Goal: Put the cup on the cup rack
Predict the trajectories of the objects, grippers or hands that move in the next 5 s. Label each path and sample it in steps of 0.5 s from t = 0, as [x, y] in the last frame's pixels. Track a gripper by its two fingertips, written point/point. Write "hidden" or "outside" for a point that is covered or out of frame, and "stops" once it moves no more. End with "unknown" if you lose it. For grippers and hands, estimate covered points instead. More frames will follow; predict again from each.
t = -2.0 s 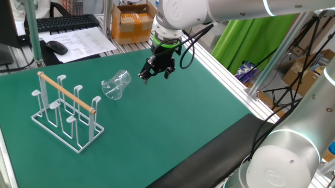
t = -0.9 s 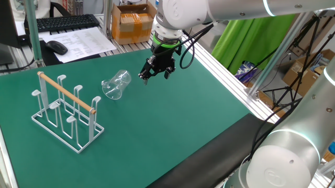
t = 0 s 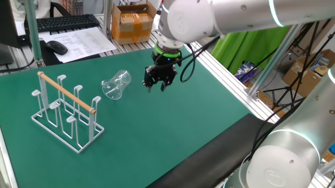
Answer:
gripper: [147, 91]/[162, 90] [148, 90]/[150, 91] [145, 91]/[145, 91] [141, 88]/[141, 88] [140, 87]/[140, 87] [139, 88]/[139, 88] [139, 89]/[139, 89] [136, 88]/[136, 88] [129, 78]/[129, 78] stops

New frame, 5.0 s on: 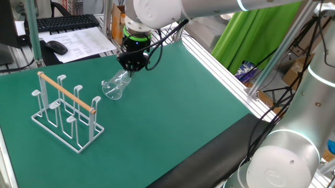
gripper: [130, 76]/[130, 76] [127, 74]/[132, 75] [121, 66]/[136, 69] [116, 61]/[139, 68] [117, 63]/[137, 70] [117, 64]/[135, 70] [117, 65]/[135, 69] [117, 66]/[136, 68] [117, 66]/[136, 68] [119, 67]/[134, 70] [113, 67]/[130, 71]

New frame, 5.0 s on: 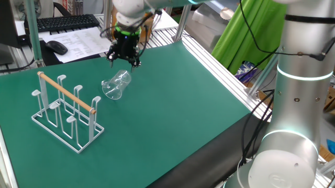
gripper: [114, 67]/[130, 71] [112, 66]/[130, 70] [112, 67]/[129, 72] [111, 70]/[128, 75] [112, 74]/[129, 79] [112, 75]/[128, 81] [112, 75]/[128, 82] [111, 76]/[126, 84] [108, 76]/[127, 85] [108, 77]/[127, 86] [109, 78]/[124, 86]

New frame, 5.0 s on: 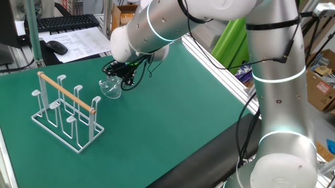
clear glass cup with handle: [113, 84] [114, 84] [115, 82] [115, 83] [116, 83] [114, 85] [114, 88] [114, 90] [114, 92] stops
gripper: [109, 78]/[124, 86] [110, 78]/[124, 85] [110, 77]/[124, 84] [111, 77]/[126, 84] [111, 77]/[127, 85] [109, 80]/[125, 87] [110, 82]/[126, 90] [109, 86]/[125, 93] stops

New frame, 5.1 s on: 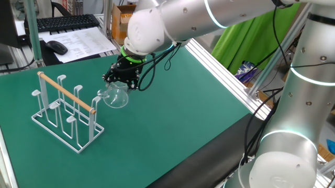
clear glass cup with handle: [116, 93] [112, 93] [109, 93] [107, 93] [104, 94] [102, 94] [101, 95] [100, 97] [102, 99] [105, 98] [98, 102]
gripper: [108, 87]/[125, 92] [104, 87]/[122, 92] [102, 86]/[120, 91] [101, 85]/[119, 91] [98, 85]/[116, 92] [97, 85]/[115, 93] [96, 85]/[114, 93] [94, 87]/[112, 95] [95, 87]/[113, 95] [104, 92]/[121, 100] [88, 86]/[107, 95]

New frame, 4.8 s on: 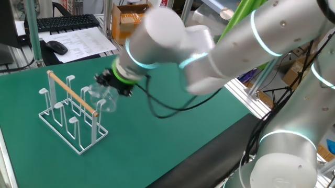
clear glass cup with handle: [105, 97] [92, 104] [96, 92] [96, 93] [95, 97] stops
white cup rack with wooden handle: [73, 112] [61, 119] stops
gripper: [101, 87]/[118, 96] [85, 97]/[105, 105] [89, 84]/[107, 93] [88, 90]/[107, 97] [89, 88]/[108, 95] [89, 88]/[108, 95] [89, 88]/[108, 95] [90, 87]/[109, 94] stops

